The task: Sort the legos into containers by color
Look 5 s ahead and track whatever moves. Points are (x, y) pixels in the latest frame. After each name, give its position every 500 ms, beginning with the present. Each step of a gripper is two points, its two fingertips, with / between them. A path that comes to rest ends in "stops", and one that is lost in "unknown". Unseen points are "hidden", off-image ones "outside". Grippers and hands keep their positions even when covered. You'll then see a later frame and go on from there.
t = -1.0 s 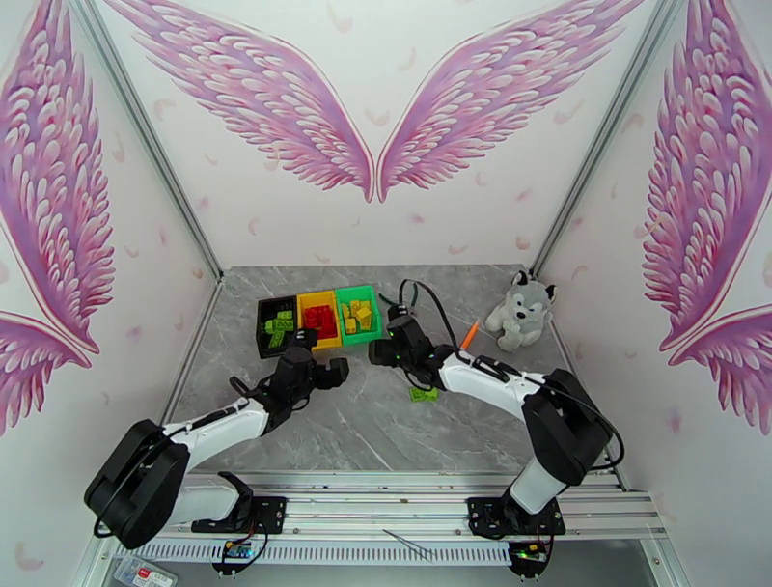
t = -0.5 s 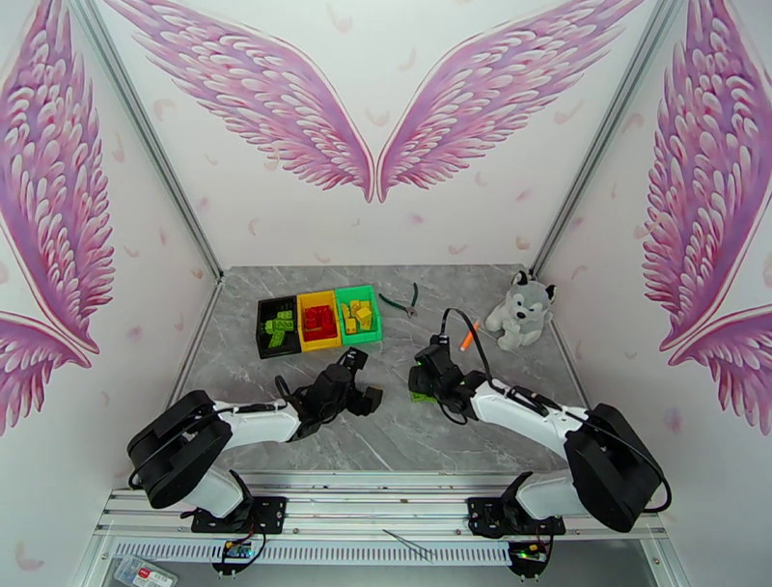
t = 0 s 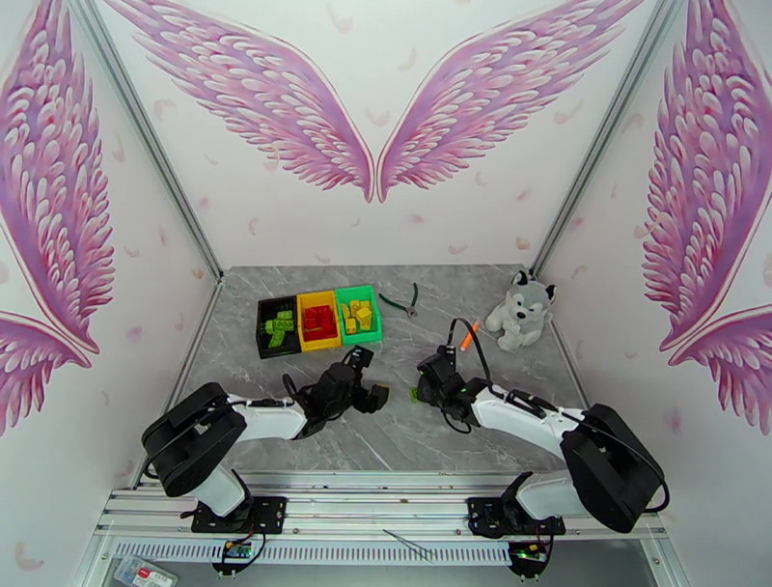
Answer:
small green lego brick: (417, 394) (417, 394) (417, 394) (396, 393) (363, 397) (356, 397) (356, 397) (356, 397) (356, 397) (356, 397) hidden
left gripper: (363, 362)/(384, 390) (364, 361)/(385, 388) (364, 361)/(385, 388) (361, 359)/(382, 385) (343, 349)/(370, 374) (263, 332)/(302, 342) (215, 340)/(261, 339) (203, 346)/(252, 343) (247, 349)/(289, 356) (303, 366)/(335, 383) (334, 382)/(361, 400)
right gripper: (421, 391)/(443, 372) (421, 394)/(442, 377) (423, 395)/(439, 381) (423, 395)/(434, 384) (418, 388)/(429, 377) (339, 356)/(347, 345) (297, 334)/(303, 323) (277, 321)/(283, 308) (289, 314)/(303, 297) (354, 334)/(372, 313) (388, 351)/(412, 328)

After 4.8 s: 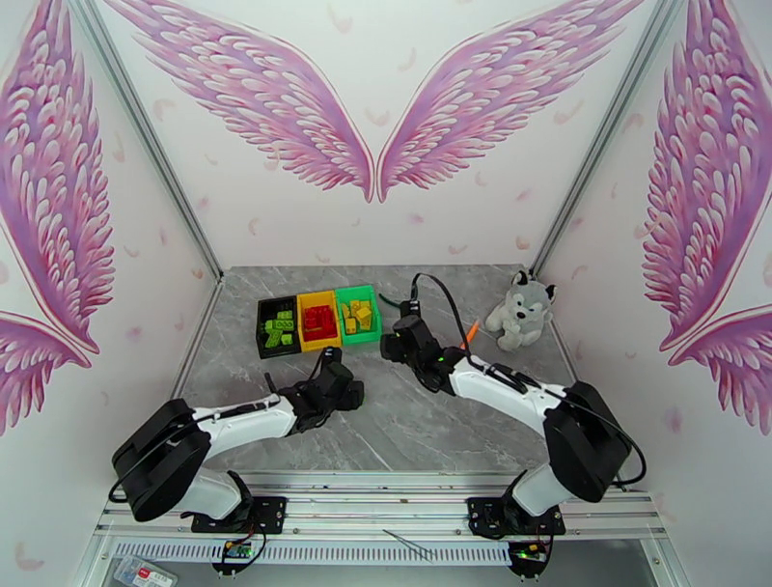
left gripper: (329, 377)/(358, 394) (340, 389)/(364, 408) (349, 394)/(361, 405) (322, 371)/(335, 381) (295, 349)/(309, 357) (268, 330)/(286, 336) (241, 323)/(276, 324) (209, 318)/(261, 313) (206, 327)/(262, 314) (223, 350)/(271, 342) (224, 350)/(270, 341)
right gripper: (384, 348)/(405, 325) (396, 356)/(421, 333) (393, 359)/(419, 336) (367, 363)/(391, 338) (341, 366)/(363, 340) (326, 368)/(349, 340) (359, 359)/(389, 332) (394, 348)/(433, 324) (439, 350)/(493, 351) (455, 347)/(504, 349) (461, 338)/(507, 337)

